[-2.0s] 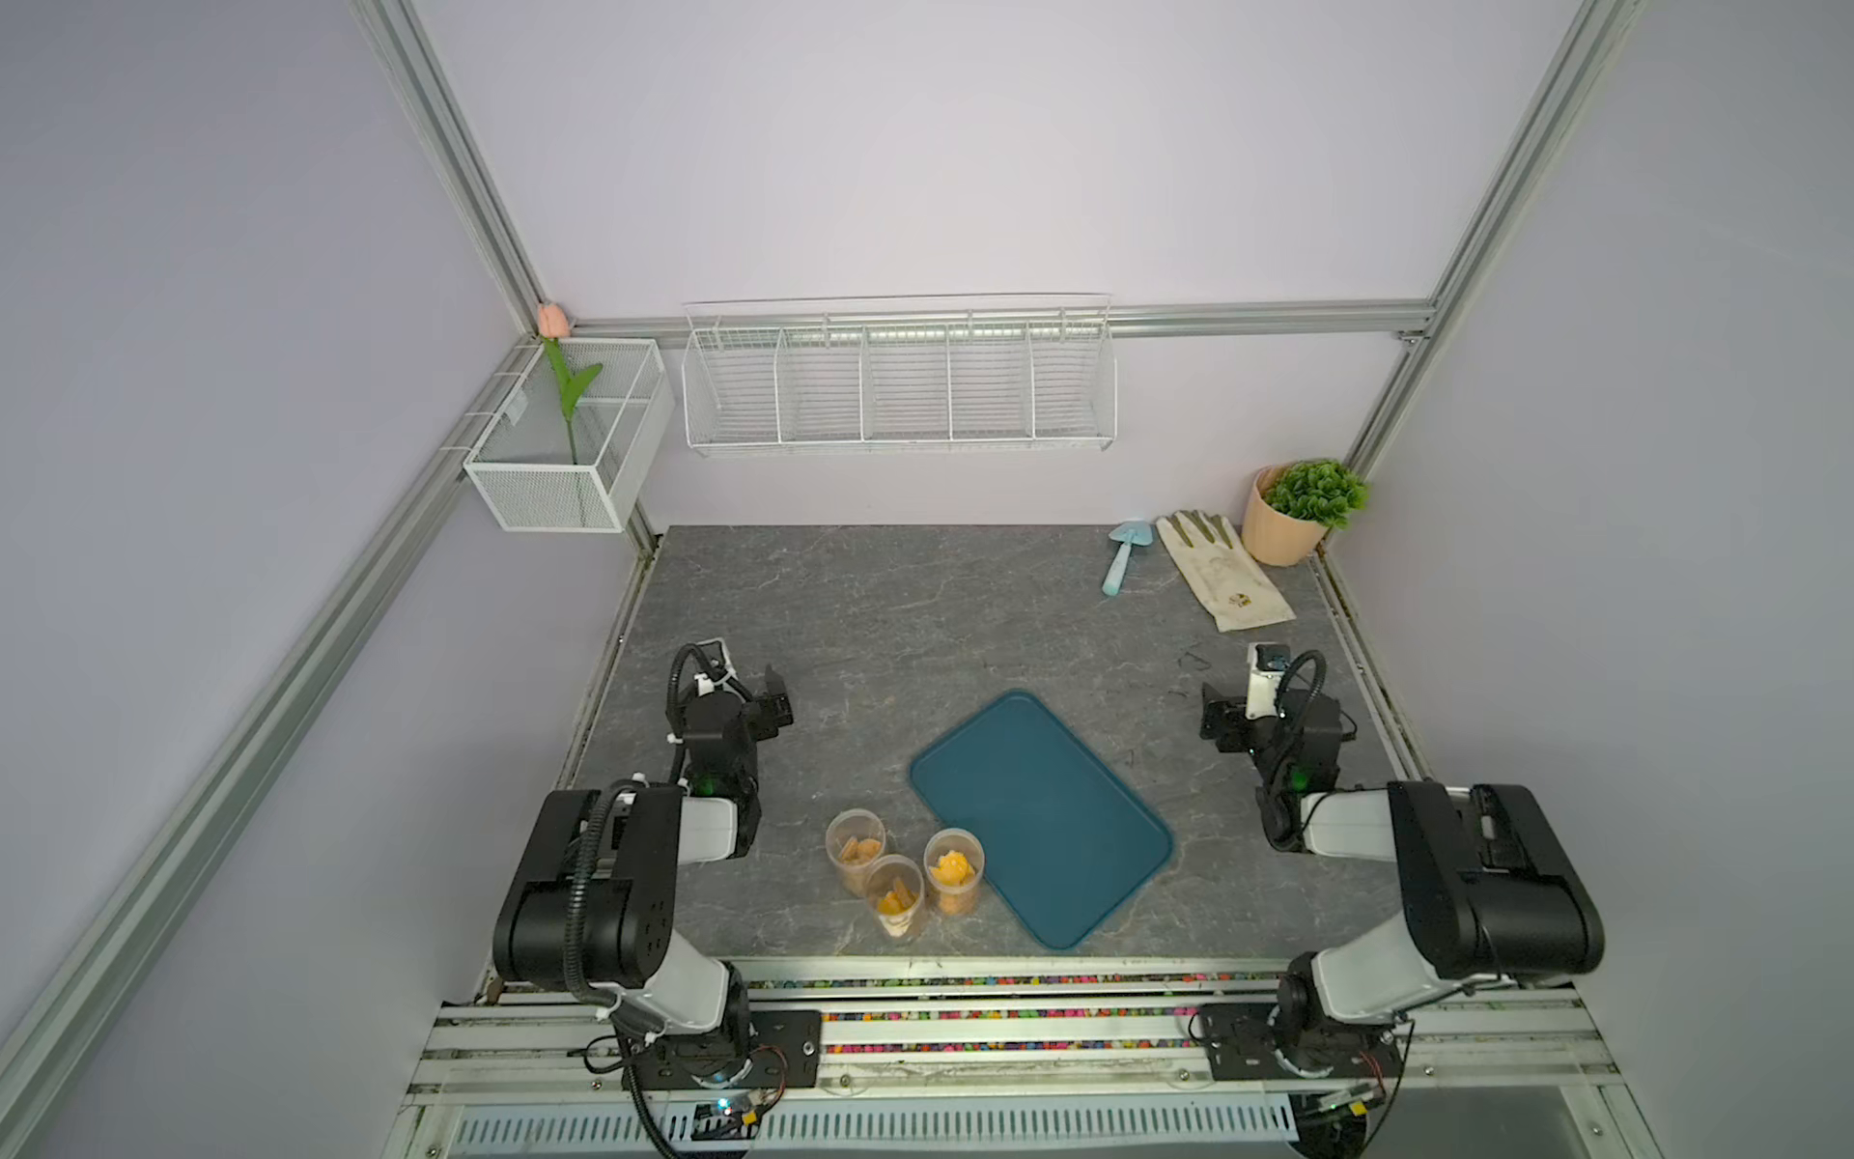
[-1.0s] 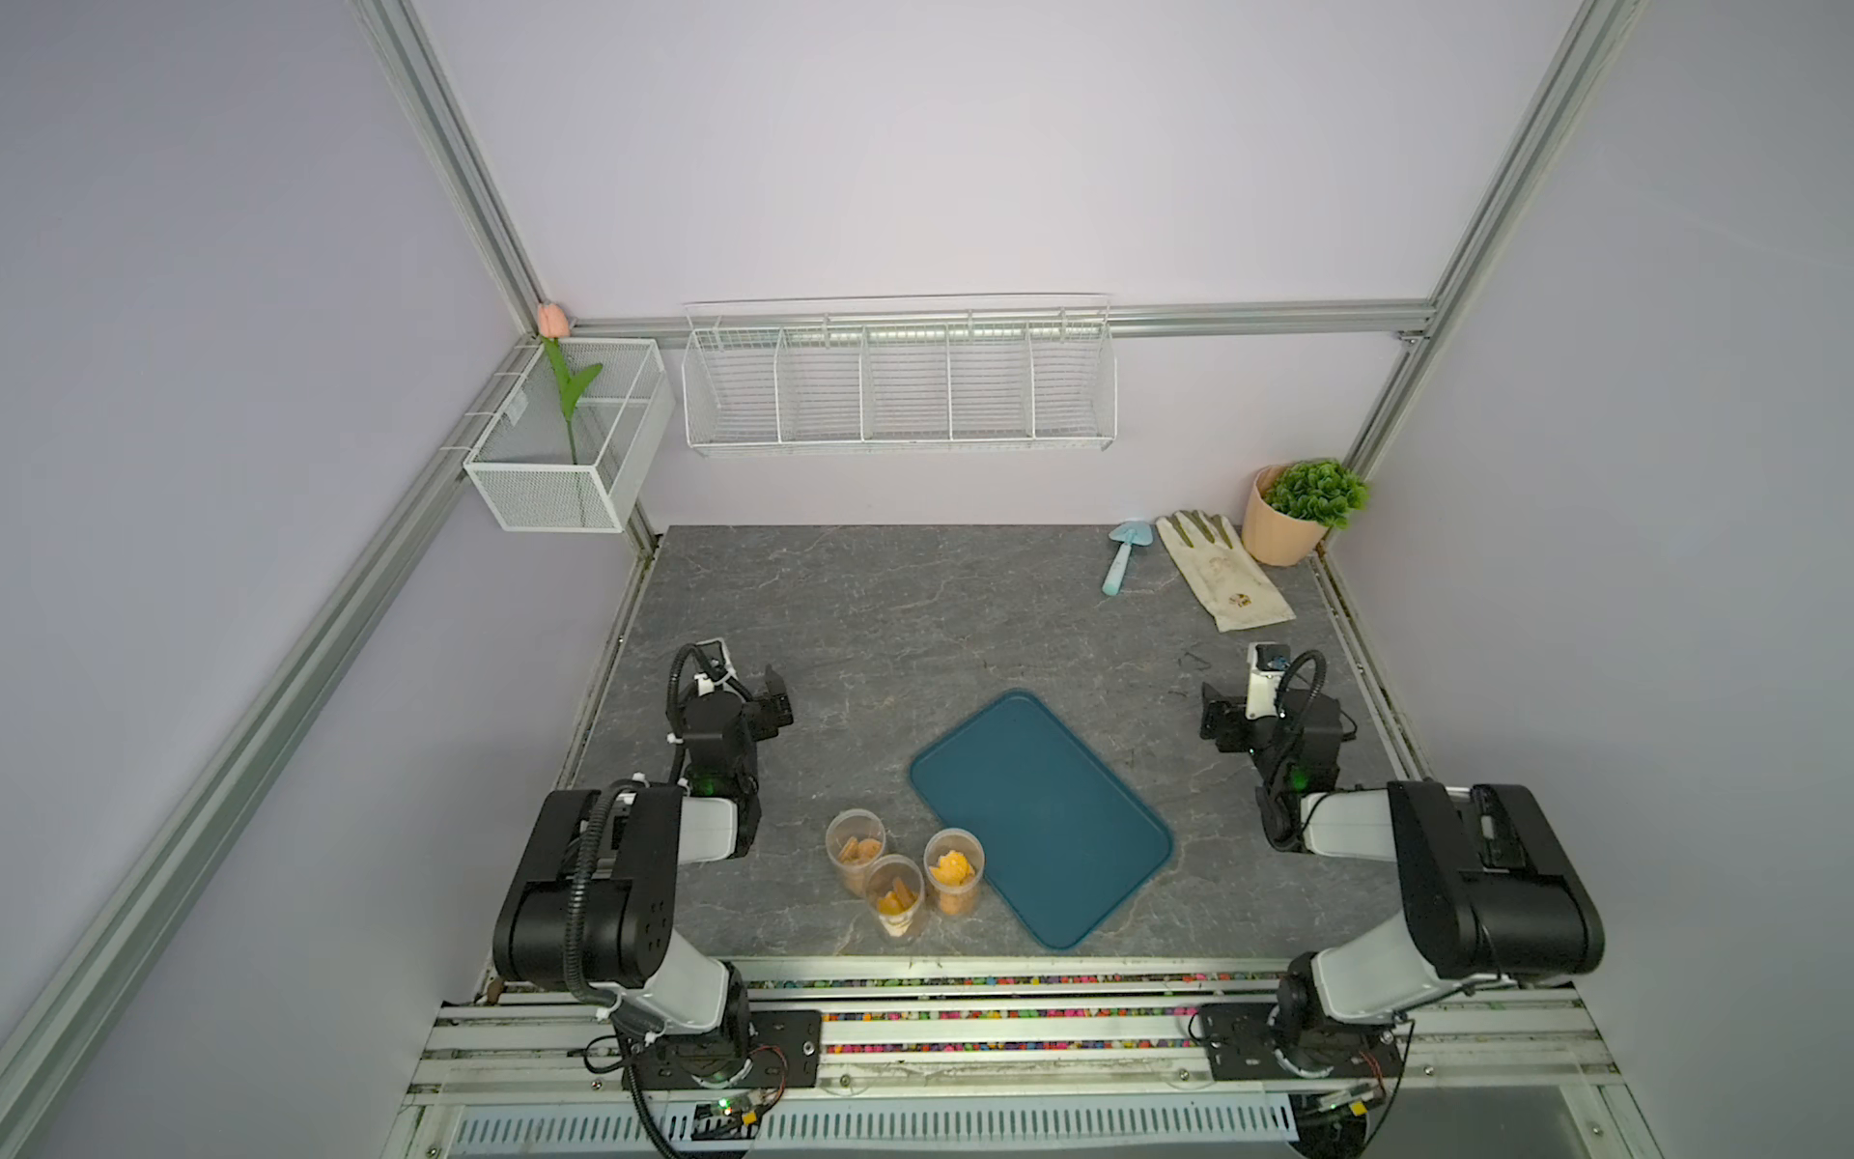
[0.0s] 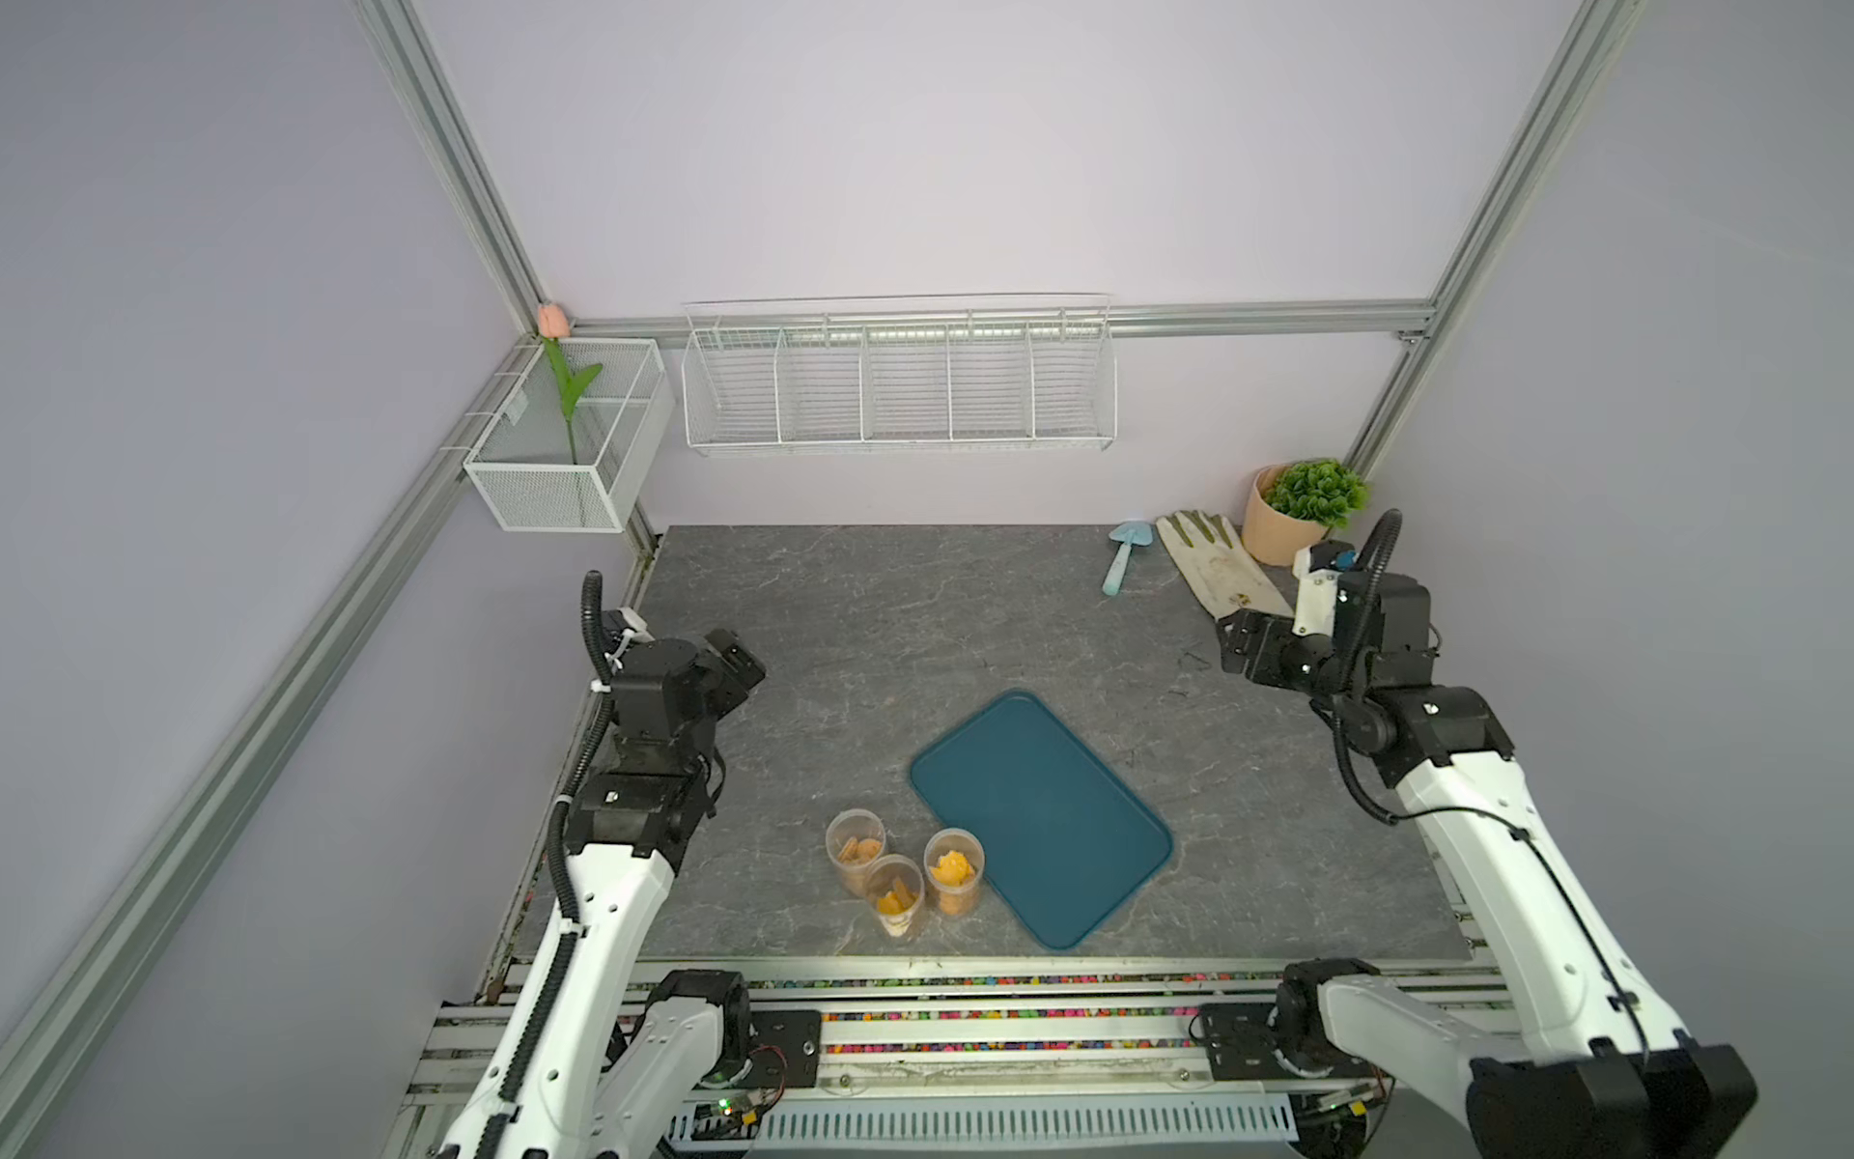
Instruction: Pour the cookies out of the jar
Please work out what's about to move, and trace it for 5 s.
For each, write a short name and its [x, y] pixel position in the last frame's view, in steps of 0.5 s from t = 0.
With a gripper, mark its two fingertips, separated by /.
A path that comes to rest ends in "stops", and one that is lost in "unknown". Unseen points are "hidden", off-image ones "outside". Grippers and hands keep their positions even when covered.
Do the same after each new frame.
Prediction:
teal tray: [1040, 817] [1040, 817] [1040, 817] [1038, 815] [1024, 795] [997, 752] stops
robot's left gripper: [662, 685]/[731, 632] [739, 727]/[808, 686] [762, 811]/[828, 768] [773, 821]/[836, 776] [768, 829]/[833, 783] [762, 837]/[828, 790] [770, 819]/[836, 773] stops
robot's right gripper: [1218, 624]/[1285, 638] [1158, 722]/[1220, 731] [1095, 873]/[1158, 876] [1085, 929]/[1150, 933] [1069, 848]/[1131, 854] [1057, 735]/[1113, 740] [1031, 776]/[1081, 739] [1012, 901]/[1015, 821] [980, 900]/[979, 822] [957, 893]/[959, 818] [942, 900]/[947, 821]

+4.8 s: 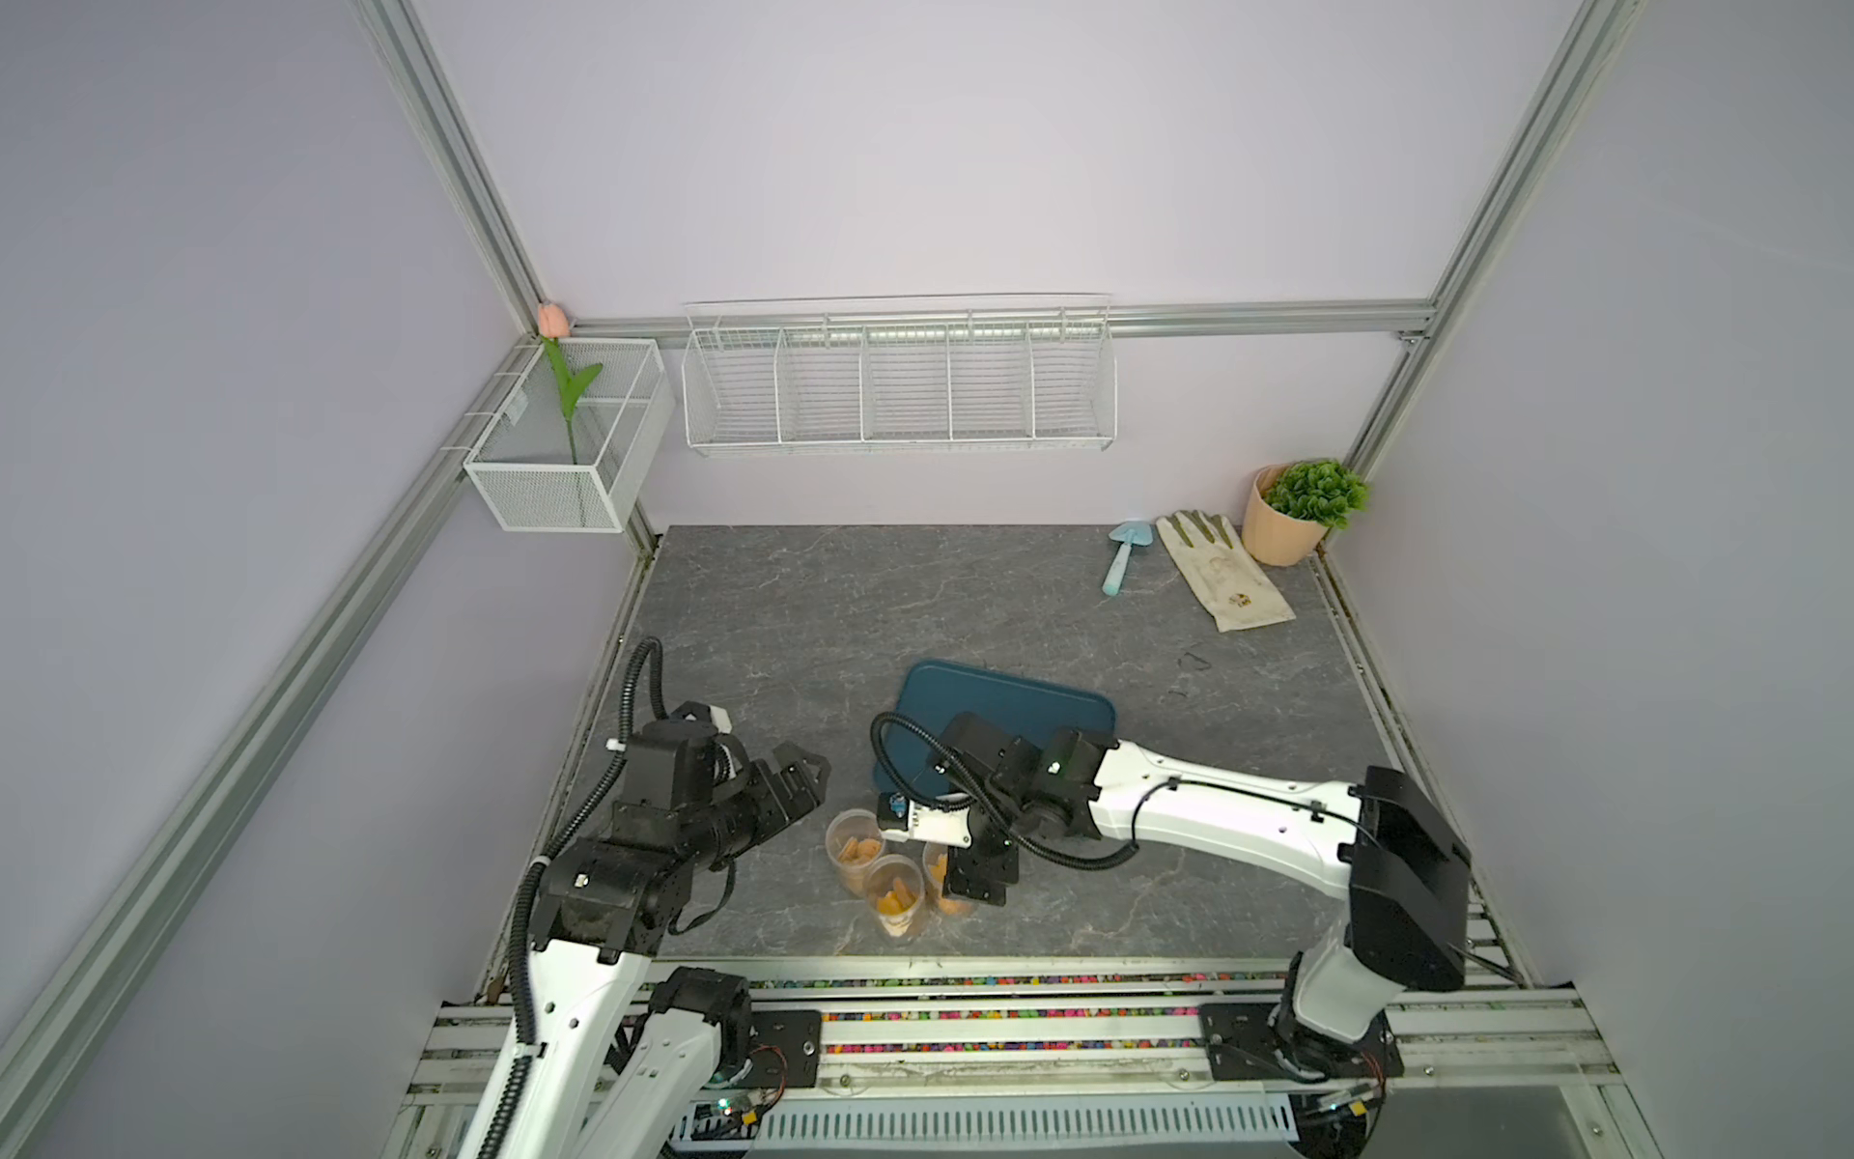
clear jar with orange cookies: [953, 872] [953, 872] [958, 855] [966, 827] [975, 800] [1028, 757] [1052, 704] [1049, 647] [1022, 620] [1002, 609] [997, 617]
clear jar lid: hidden hidden hidden hidden hidden [1072, 716] [1080, 686] [1094, 638] [1070, 613] [1051, 602] [1046, 607]
robot's left gripper: [760, 810]/[825, 765] [756, 814]/[822, 768] [755, 814]/[821, 768] [754, 814]/[821, 768] [755, 814]/[821, 768] [768, 795]/[833, 748] [840, 721]/[881, 668] [916, 655]/[928, 598] [951, 641]/[957, 585] [978, 637]/[978, 580] [983, 635]/[979, 580]
robot's right gripper: [947, 895]/[951, 821] [943, 901]/[948, 825] [943, 894]/[948, 828] [945, 877]/[952, 821] [957, 831]/[973, 780] [1026, 753]/[1059, 722] [1066, 681]/[1103, 682] [1068, 626]/[1094, 648] [1057, 578]/[1068, 606] [1030, 586]/[1035, 615] [1026, 590]/[1030, 619]

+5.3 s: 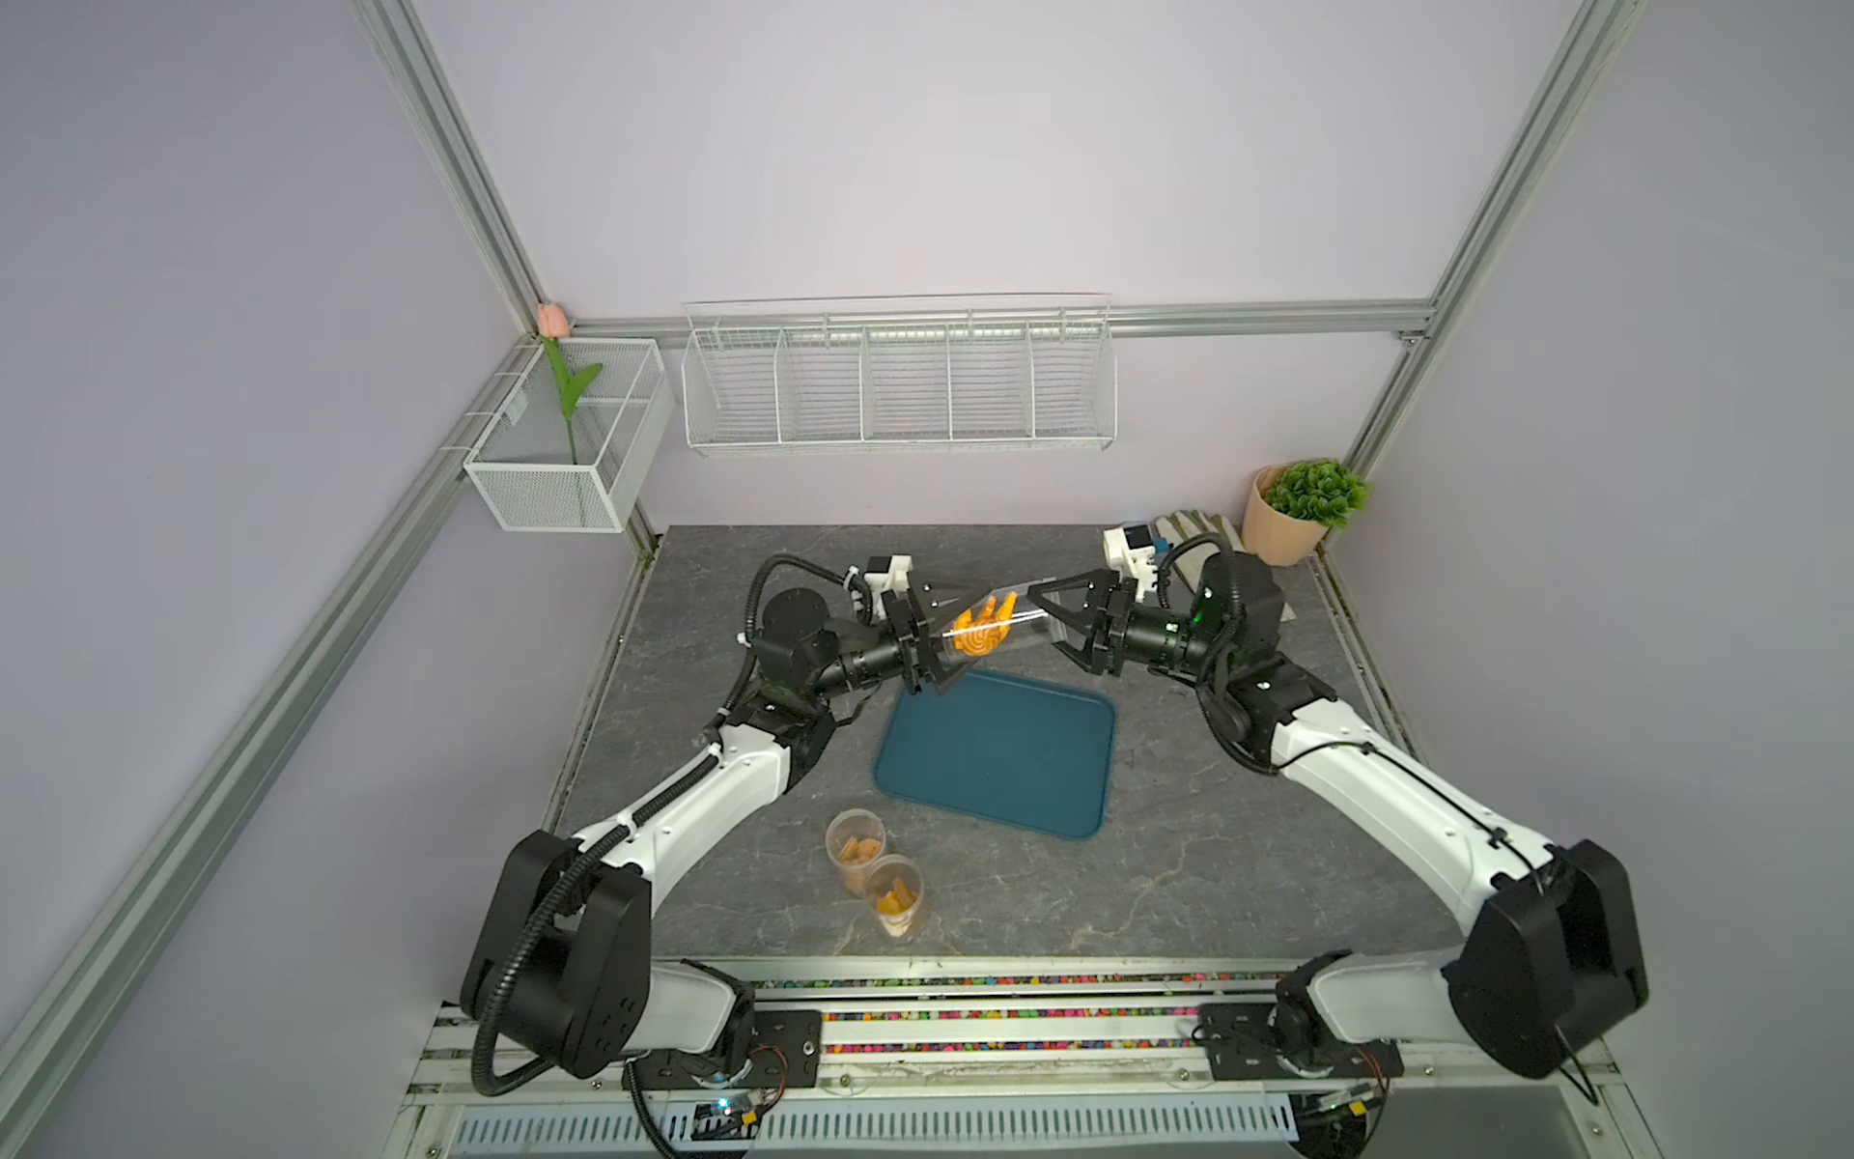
clear jar lid: [1046, 608] [1047, 611] [1049, 614] [1052, 615] [1054, 617] [1058, 624] [1061, 631] [1063, 641] stops
robot's left gripper: [990, 642]/[989, 590] [994, 647]/[995, 599] [994, 644]/[994, 604] [993, 643]/[994, 602] [994, 645]/[994, 606] [995, 648]/[995, 609] [997, 654]/[997, 615] stops
robot's right gripper: [1027, 593]/[1032, 622] [1029, 596]/[1034, 625] [1028, 597]/[1034, 628] [1031, 610]/[1044, 647] [1034, 612]/[1050, 645] [1048, 615]/[1064, 651] stops

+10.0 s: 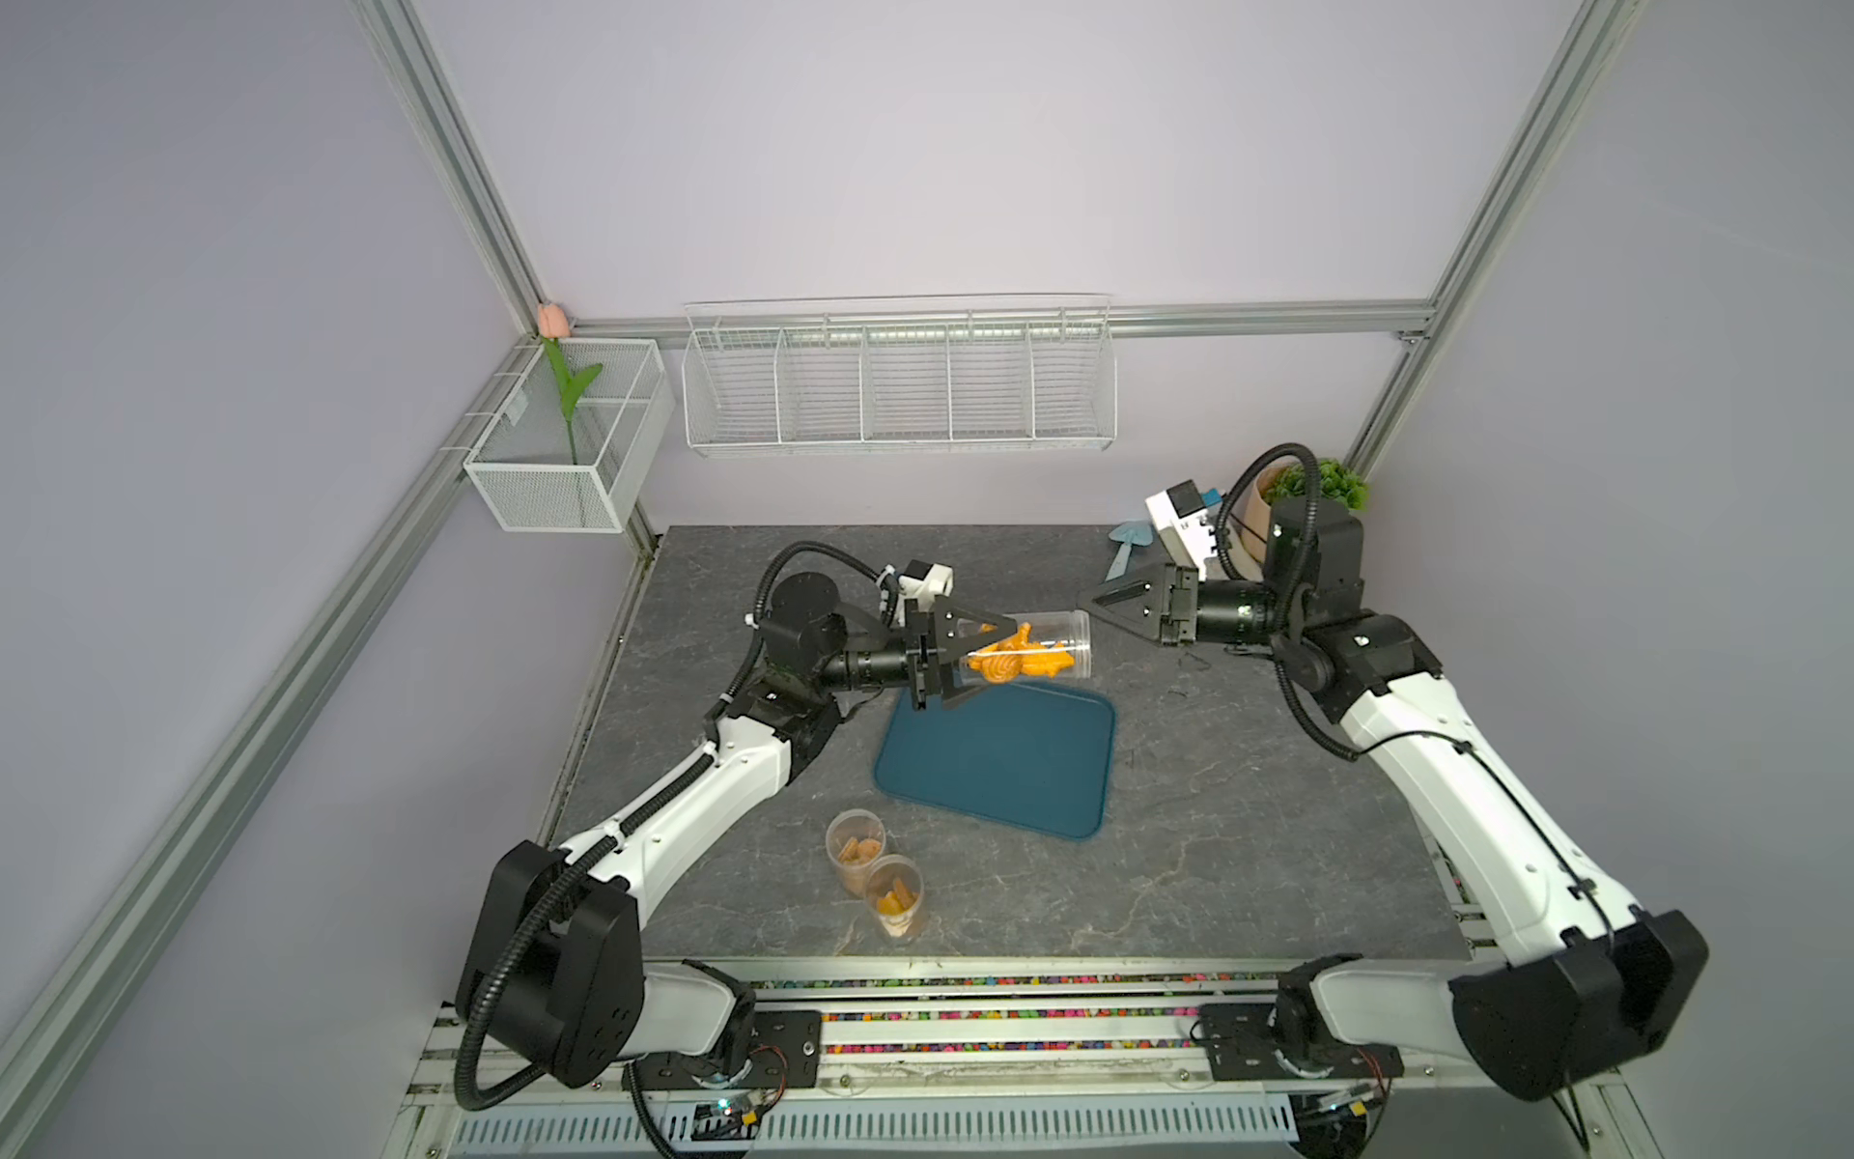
clear jar lid: [1083, 643] [1084, 645] [1086, 644] [1086, 641] [1087, 643] [1089, 643] [1091, 644] [1095, 646] [1098, 643] [1152, 649] [1172, 711]
robot's right gripper: [1076, 600]/[1088, 609] [1072, 640]/[1086, 683] [1064, 635]/[1071, 675] [1071, 639]/[1075, 670] [1074, 651]/[1078, 673] [1071, 643]/[1073, 668] [1073, 642]/[1074, 665] [1077, 659]/[1081, 661] [1075, 671]/[1081, 645] [1130, 674]/[1146, 655] [1158, 723]/[1200, 731]

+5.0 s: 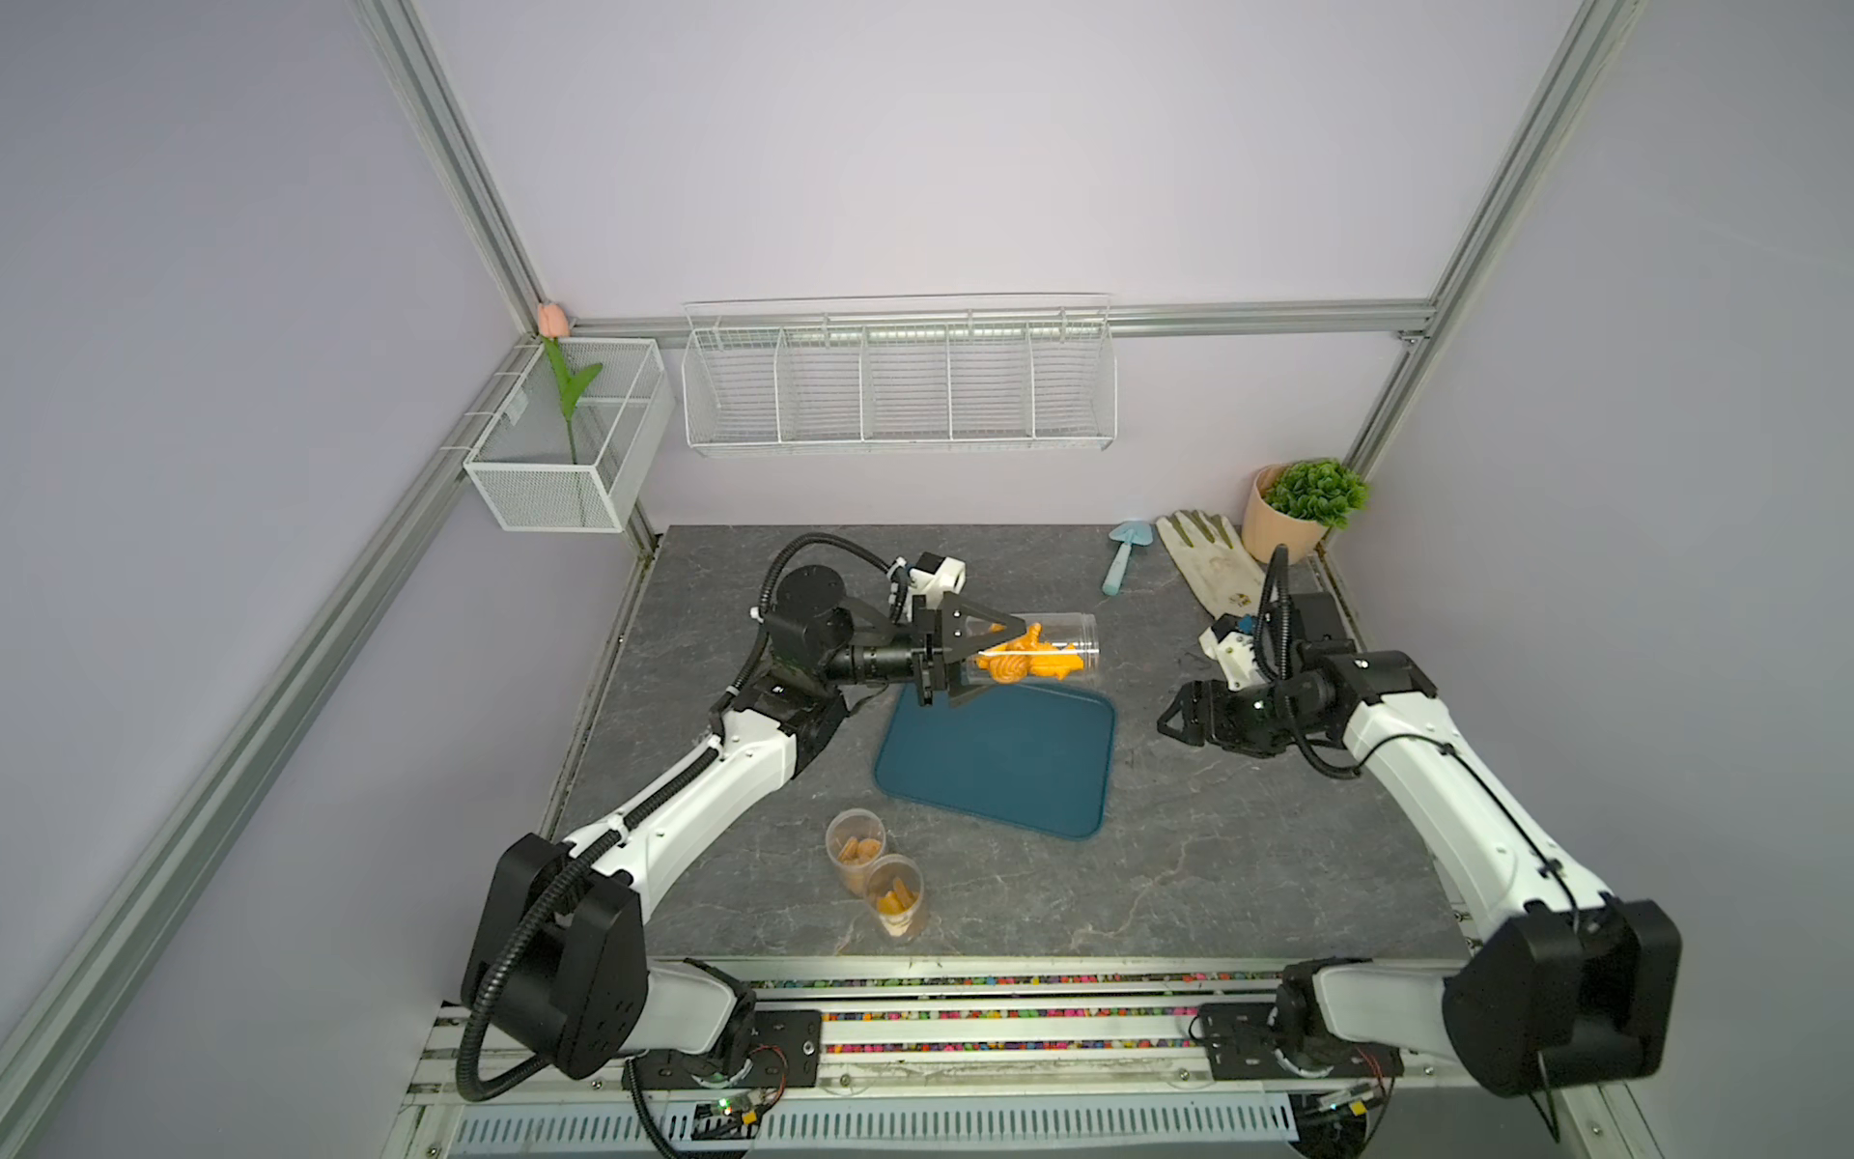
clear jar with orange cookies: [1034, 649] [1031, 664] [1028, 673] [1023, 683] [1008, 707] [994, 721] [984, 736] [976, 745] [970, 774] stops
clear jar lid: [1173, 716] [1179, 777] [1182, 800] stops
robot's left gripper: [1020, 668]/[1022, 633] [1017, 683]/[1020, 648] [1014, 689]/[1016, 655] [1011, 698]/[1013, 664] [994, 722]/[995, 690] [984, 735]/[985, 705] [982, 761]/[987, 729] [970, 763]/[975, 731] [952, 783]/[971, 756] [946, 781]/[968, 755] [946, 760]/[969, 734]
robot's right gripper: [1160, 728]/[1203, 736] [1158, 782]/[1206, 795] [1156, 801]/[1211, 815] [1151, 796]/[1215, 812] [1156, 752]/[1221, 768] [1157, 748]/[1223, 763] [1151, 737]/[1214, 755] [1149, 737]/[1212, 756] [1145, 743]/[1209, 763] stops

